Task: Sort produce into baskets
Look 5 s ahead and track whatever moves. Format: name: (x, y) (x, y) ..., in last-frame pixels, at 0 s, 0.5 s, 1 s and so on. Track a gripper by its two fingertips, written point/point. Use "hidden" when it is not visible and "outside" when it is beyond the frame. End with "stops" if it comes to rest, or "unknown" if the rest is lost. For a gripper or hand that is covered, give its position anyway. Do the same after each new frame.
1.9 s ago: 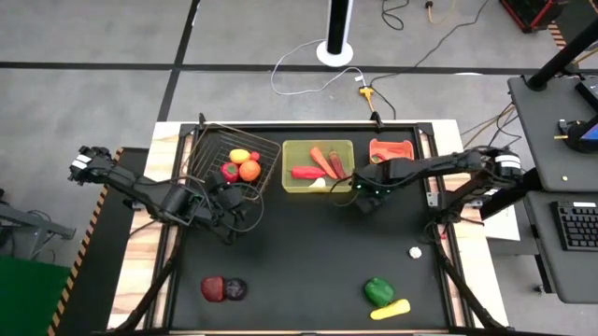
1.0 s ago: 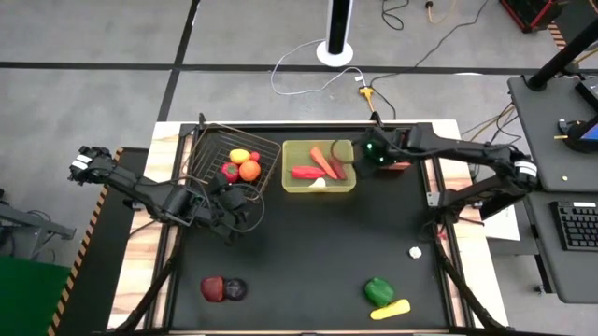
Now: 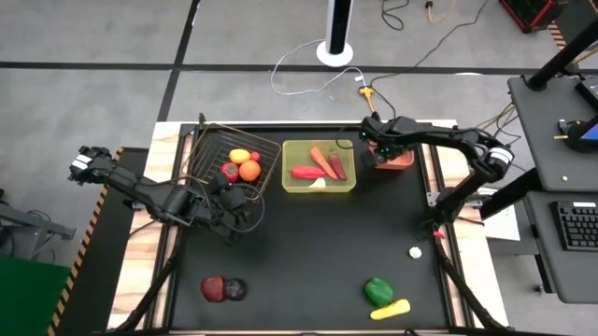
purple cabbage: (235, 289) (235, 289) (235, 289) hidden hidden hidden hidden hidden hidden hidden (247, 249)
left gripper: (243, 220)/(249, 203) (243, 222)/(249, 205) (233, 246)/(244, 229) (229, 268)/(244, 253) (226, 290)/(246, 275) (225, 294)/(247, 282) (225, 293)/(248, 285) (225, 292)/(247, 285) (225, 290)/(246, 285) (231, 275)/(248, 265) (241, 257)/(251, 241)
right gripper: (394, 161)/(397, 155) (392, 163)/(397, 150) (382, 163)/(386, 149) (374, 165)/(377, 151) (365, 168)/(368, 154) (363, 170)/(365, 156) (361, 172)/(364, 158) (361, 173)/(363, 159) (361, 173)/(363, 159) (350, 180)/(351, 166) (337, 191)/(335, 178)

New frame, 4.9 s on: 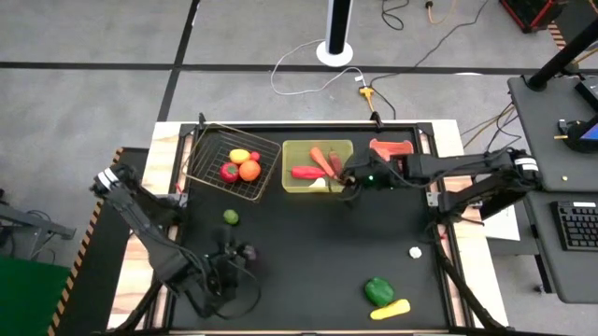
purple cabbage: (245, 253) (258, 233) (268, 222) (273, 220) (276, 222) (277, 222) (278, 220) hidden hidden hidden hidden
left gripper: (237, 260)/(249, 245) (254, 243)/(258, 223) (263, 232)/(268, 212) (267, 231)/(272, 210) (270, 232)/(275, 212) (270, 233)/(275, 211) (268, 238)/(275, 208) (262, 242)/(270, 215) (256, 246)/(265, 221) stops
right gripper: (340, 187)/(338, 174) (323, 207)/(322, 195) (293, 232)/(294, 216) (281, 237)/(283, 215) (275, 232)/(276, 211) (275, 231)/(276, 213) (277, 229)/(278, 211) (294, 194)/(295, 177) (310, 162)/(311, 146) (300, 163)/(306, 146) (298, 166)/(305, 149)

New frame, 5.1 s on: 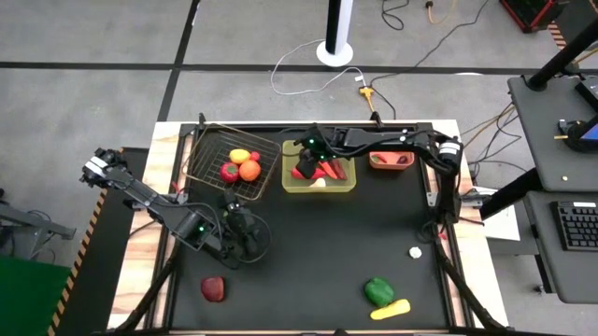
green lime: (231, 217) (231, 217) hidden hidden (231, 217) (231, 217) (231, 217) (231, 217) (231, 217) (235, 219) (238, 202)
left gripper: (256, 246)/(265, 221) (255, 246)/(265, 221) (250, 245)/(257, 219) (243, 241)/(246, 215) (235, 232)/(233, 207) (233, 228)/(230, 206) (233, 227)/(230, 207) (233, 225)/(230, 209) (233, 225)/(230, 210) (236, 227)/(234, 212) (239, 209)/(237, 194)
right gripper: (298, 166)/(306, 149) (290, 160)/(307, 147) (291, 165)/(306, 149) (294, 173)/(303, 154) (295, 180)/(301, 160) stops

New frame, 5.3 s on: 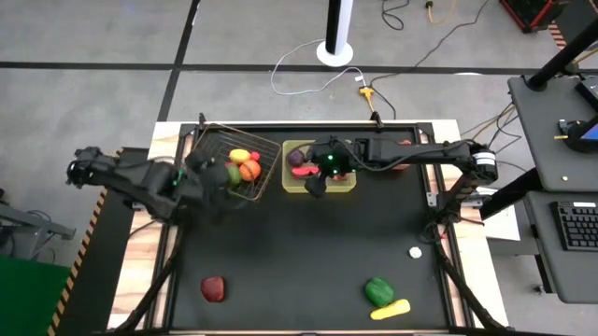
green lime: (233, 175) (240, 165) hidden hidden (249, 190) (248, 192) (247, 192) hidden hidden hidden hidden
left gripper: (235, 182)/(231, 167) (240, 173)/(239, 158) (240, 181)/(240, 166) (241, 183)/(242, 164) (242, 185)/(244, 163) (241, 188)/(244, 165) (251, 205)/(255, 182) (260, 224)/(267, 202) (264, 237)/(274, 217) (263, 242)/(275, 223) (262, 246)/(276, 229)
right gripper: (300, 177)/(305, 156) (301, 176)/(306, 156) (303, 176)/(307, 156) (303, 176)/(307, 156) (303, 176)/(307, 156) (317, 185)/(321, 165) (336, 220)/(336, 202) (356, 261)/(353, 241) (370, 288)/(363, 267) (376, 294)/(365, 273) (382, 301)/(367, 280)

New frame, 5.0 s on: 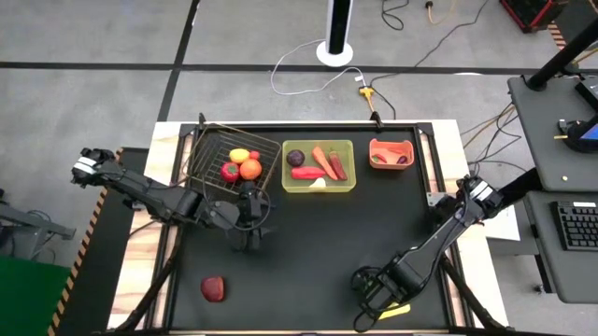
green bell pepper: hidden hidden hidden hidden hidden hidden hidden hidden hidden (329, 211) (331, 178)
left gripper: (262, 246)/(276, 229) (262, 246)/(276, 229) (262, 246)/(278, 229) (262, 246)/(278, 229) (262, 246)/(278, 229) (262, 246)/(278, 229) (262, 246)/(278, 229) (262, 249)/(278, 231) (259, 254)/(275, 237) (255, 262)/(271, 245) (255, 262)/(271, 245)
right gripper: (382, 301)/(367, 280) (382, 301)/(367, 280) (383, 301)/(367, 281) (384, 301)/(369, 282) (384, 301)/(370, 282) (383, 301)/(370, 282) (382, 301)/(371, 282) (374, 294)/(363, 276) (356, 271)/(347, 253) (330, 221)/(326, 201) (329, 187)/(331, 168)

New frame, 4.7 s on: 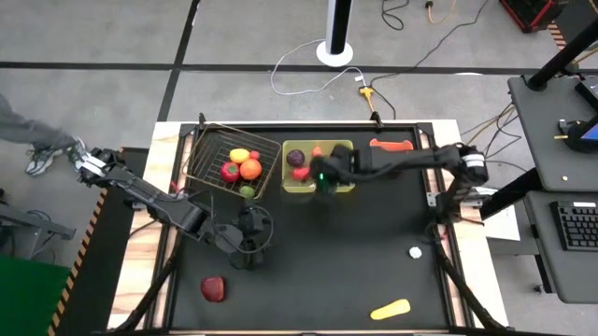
green bell pepper: (326, 185) (334, 173) (335, 175) stops
right gripper: (326, 194)/(325, 175) (332, 182)/(335, 163) (333, 185)/(337, 166) (331, 185)/(337, 162) (335, 200)/(339, 175) (349, 236)/(347, 212) (363, 272)/(355, 250) (388, 267)/(378, 247) (404, 261)/(394, 243) (410, 261)/(401, 243) (412, 261)/(404, 243)

